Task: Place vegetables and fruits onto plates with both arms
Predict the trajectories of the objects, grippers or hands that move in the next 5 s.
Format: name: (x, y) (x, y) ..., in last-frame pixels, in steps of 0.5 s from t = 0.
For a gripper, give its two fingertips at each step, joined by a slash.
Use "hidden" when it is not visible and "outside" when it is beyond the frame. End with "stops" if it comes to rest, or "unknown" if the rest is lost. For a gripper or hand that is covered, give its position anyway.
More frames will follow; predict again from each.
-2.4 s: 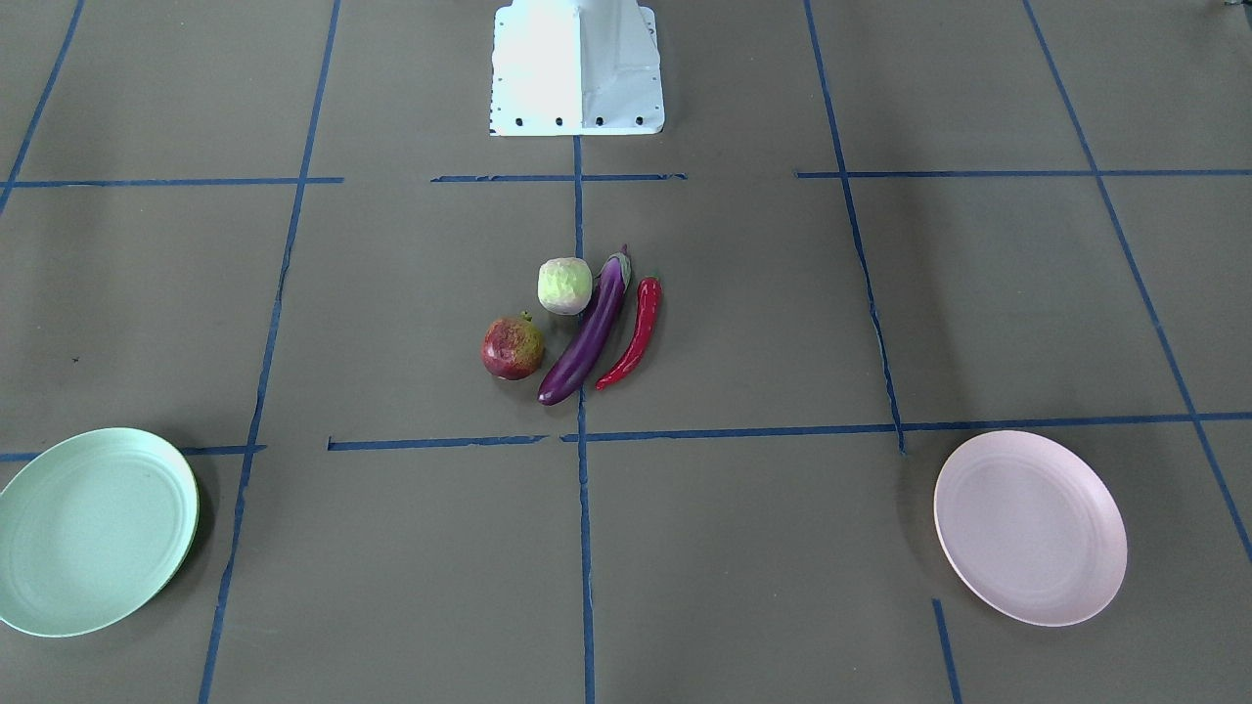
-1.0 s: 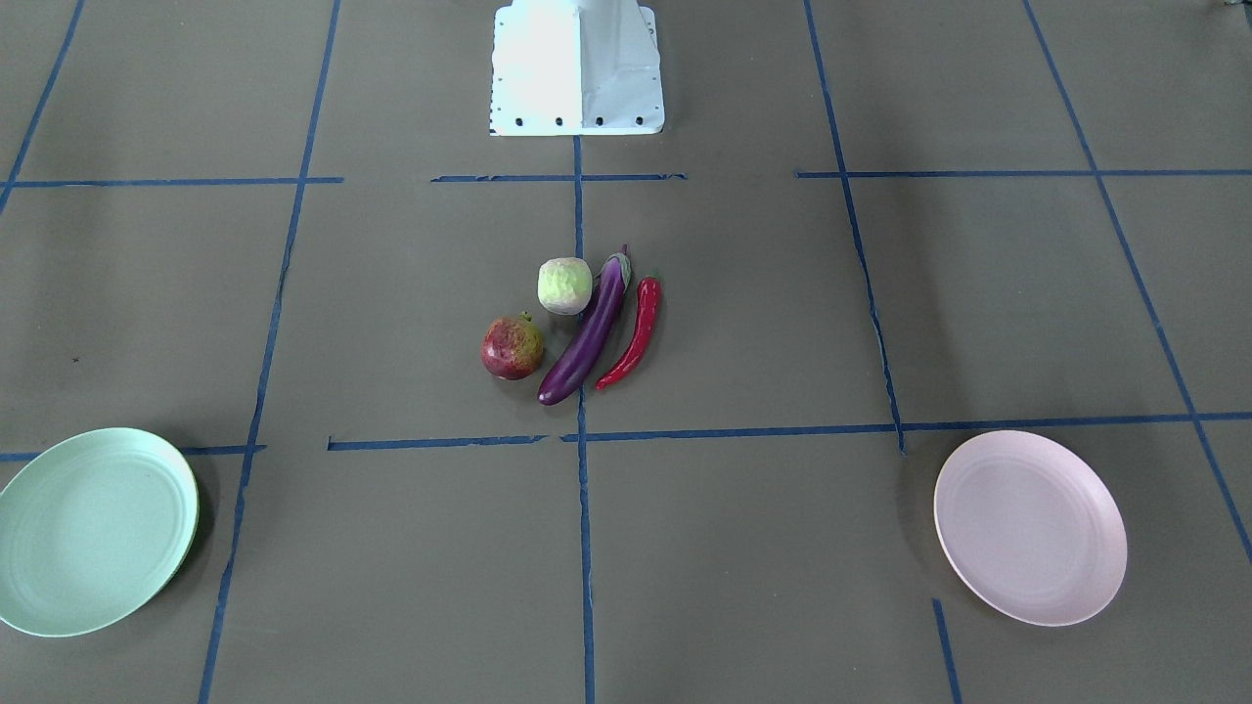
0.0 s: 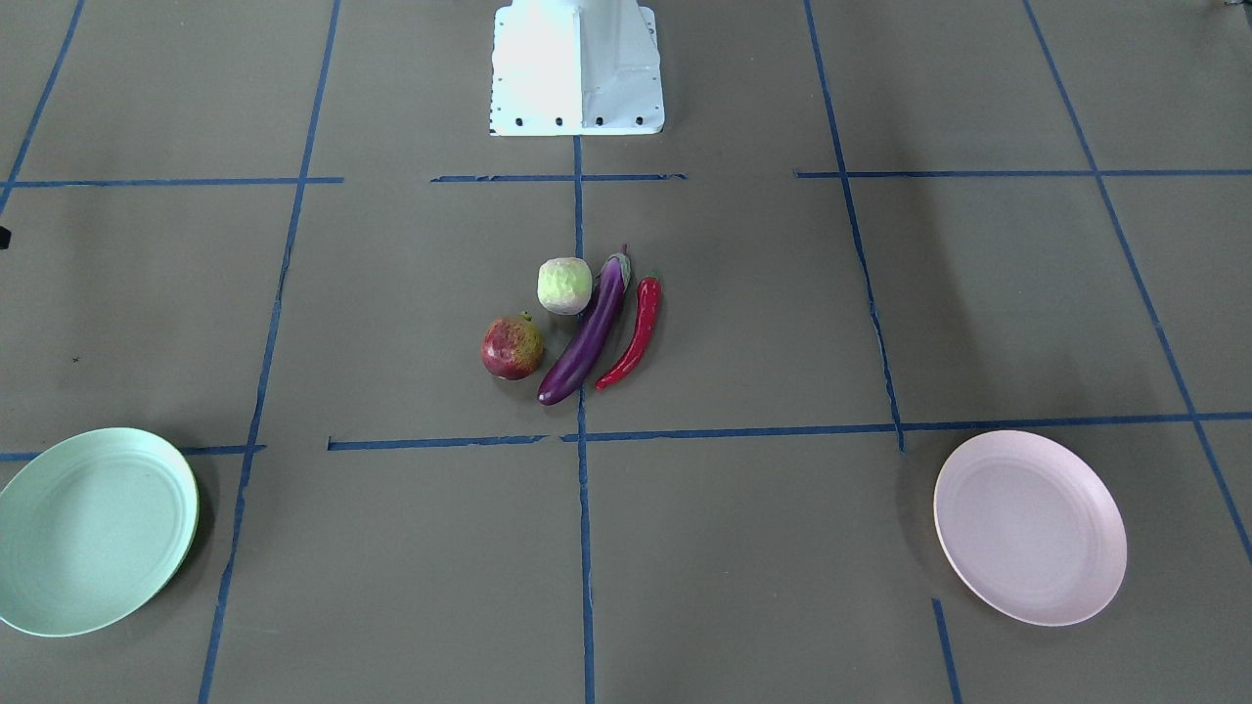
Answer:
pale green round vegetable: (565, 286) (565, 286) (565, 286) (565, 286) (565, 285) (562, 285) (559, 284) (484, 300) (313, 337) (202, 389) (115, 446)
robot's left gripper: outside outside outside outside outside/(1244, 218) outside/(1242, 220) outside/(1242, 220) outside/(1242, 222) (1230, 293)/(1162, 280) (987, 344)/(922, 332) (766, 344)/(699, 326)
robot's right gripper: (8, 242)/outside (265, 267)/(199, 272) (493, 244)/(429, 240) (595, 267)/(533, 253) (600, 273)/(539, 258) (592, 289)/(532, 273) (592, 295)/(533, 278) (564, 272)/(513, 263) (376, 320)/(311, 314) (139, 435)/(58, 433) (11, 516)/outside

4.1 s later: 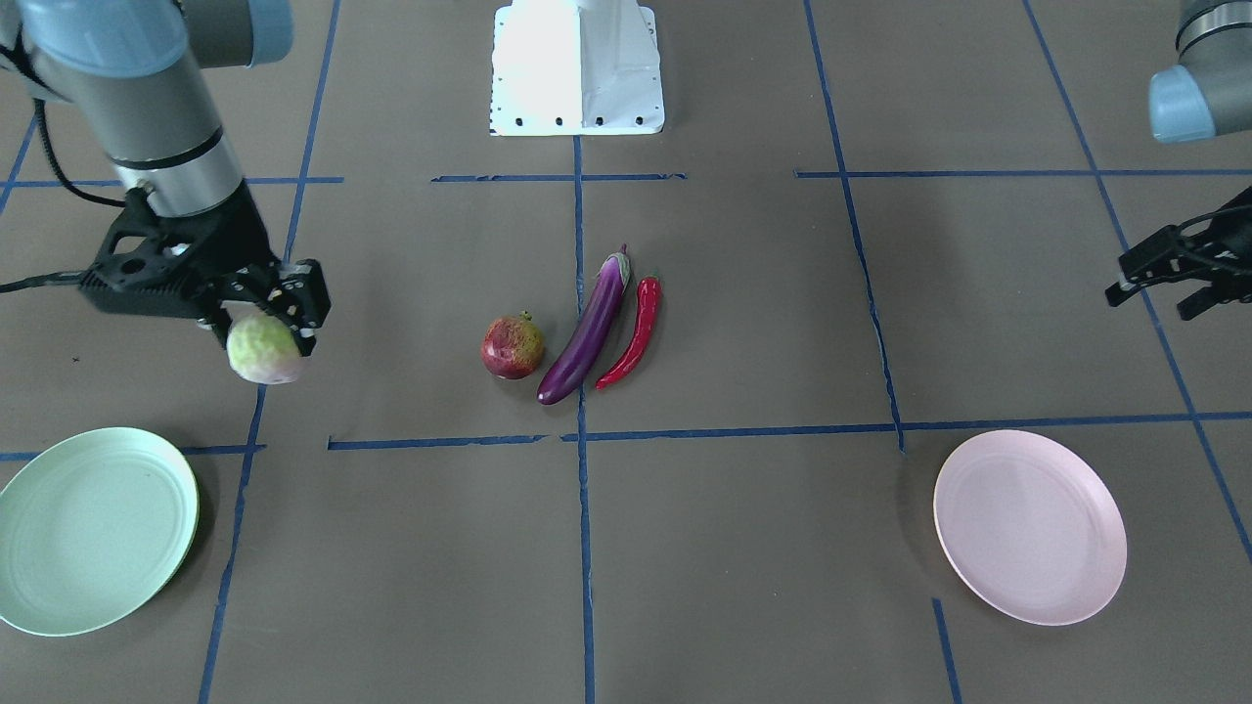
pale green round vegetable: (264, 348) (177, 405) (90, 462) (18, 509) (34, 503) (47, 497) stops
red chili pepper: (638, 334) (638, 334) (638, 334) (638, 334) (638, 334) (658, 347) (798, 437) (950, 510) (1068, 543) stops
robot's left gripper: (1174, 314)/(1108, 301) (920, 347)/(854, 333) (724, 341)/(657, 323) (681, 327)/(622, 310) (666, 323)/(623, 311) (651, 322)/(635, 319) (742, 391)/(724, 392) (989, 486)/(969, 487) (1073, 507)/(1052, 510) (1099, 505)/(1031, 515) (1084, 506)/(1013, 518)
robot's right gripper: (308, 351)/(240, 346) (82, 464)/outside (3, 519)/outside (33, 501)/outside (46, 499)/outside (78, 486)/outside (268, 407)/(193, 403) (447, 333)/(381, 322) (499, 317)/(435, 307) (528, 335)/(465, 322) (544, 341)/(481, 326)

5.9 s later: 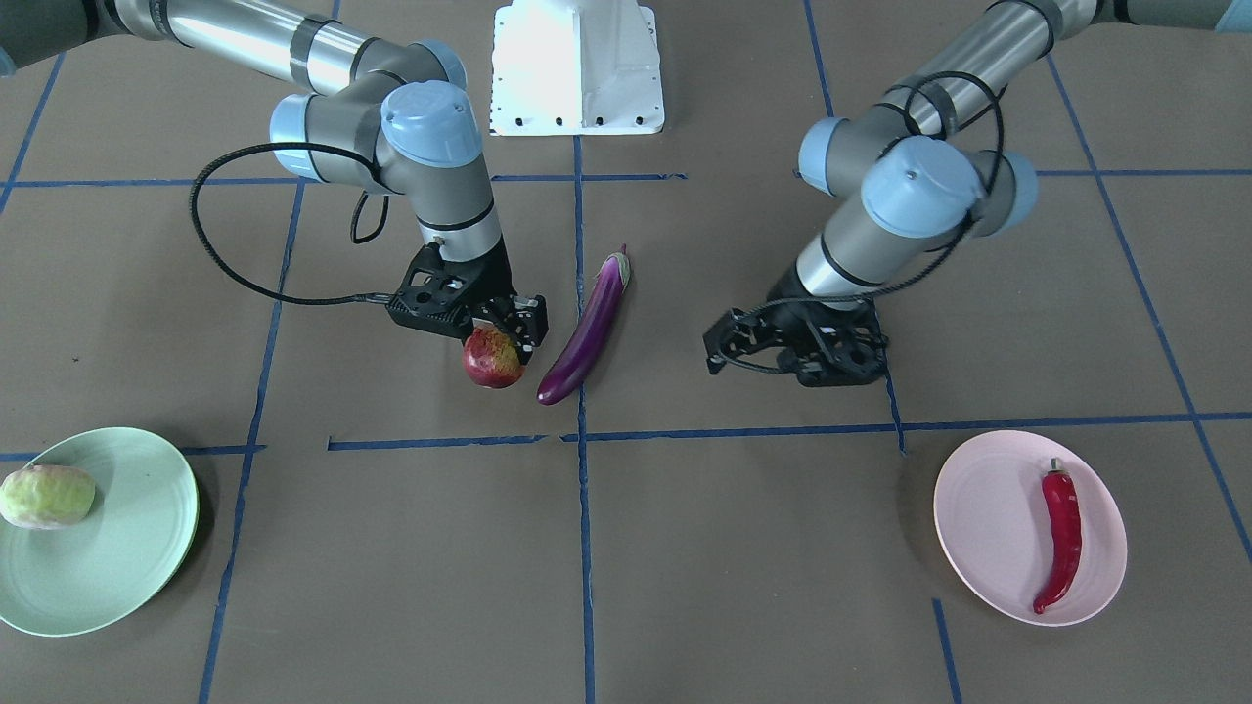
red pomegranate: (493, 356) (341, 430) (214, 485) (105, 526) (52, 561) (39, 592) stops
purple eggplant: (591, 330) (591, 330) (591, 330) (591, 330) (598, 342) (611, 361) (792, 449) (1001, 549) (1035, 565) stops
robot's left gripper: (775, 368)/(712, 370) (677, 313)/(613, 302) (651, 301)/(587, 289) (642, 294)/(579, 283) (629, 292)/(575, 282) (626, 311)/(602, 307) (785, 377)/(758, 378) (989, 477)/(967, 482) (1043, 498)/(1008, 505) (1140, 477)/(1065, 478) outside
robot's right gripper: (522, 362)/(473, 350) (403, 421)/(344, 410) (221, 507)/(151, 499) (113, 539)/(38, 530) (113, 539)/(18, 527) (135, 530)/(40, 521) (187, 482)/(101, 470) (218, 416)/(139, 405) (211, 395)/(132, 386) (125, 378)/(42, 372) outside

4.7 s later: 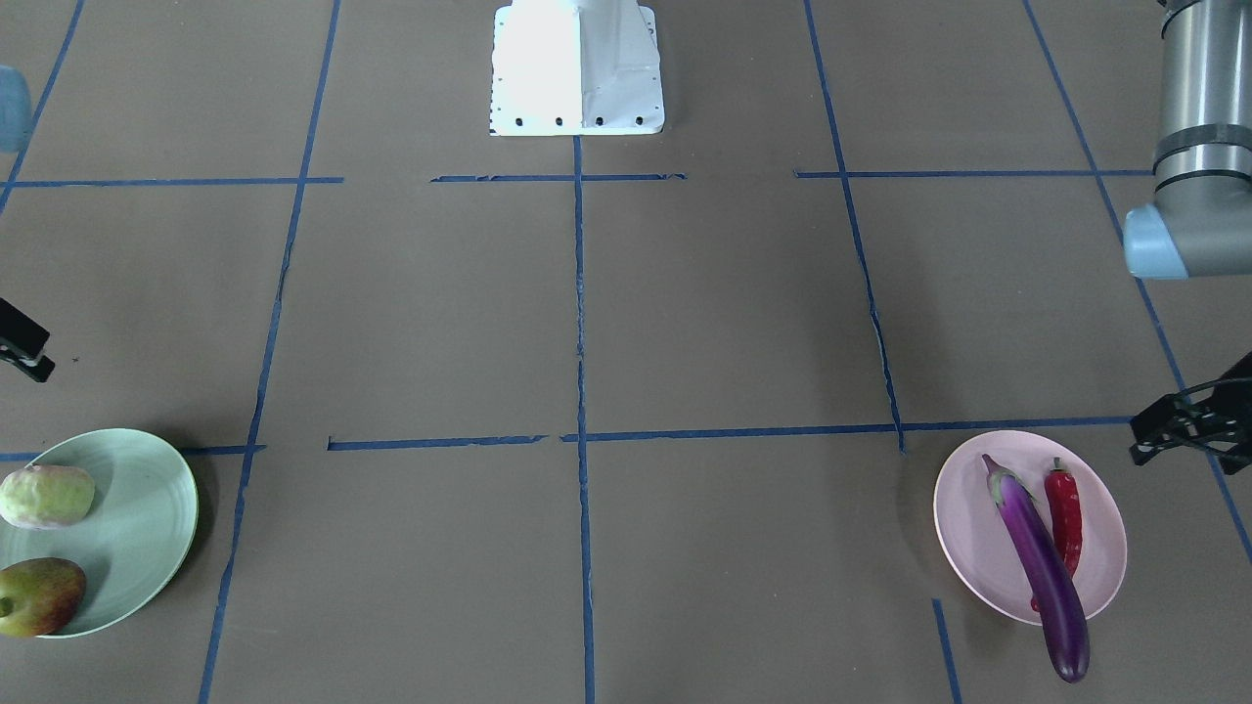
robot's left gripper: (1222, 467)/(1140, 458) outside outside outside outside outside outside outside outside outside outside
robot's right gripper: (46, 374)/outside outside outside outside outside stops

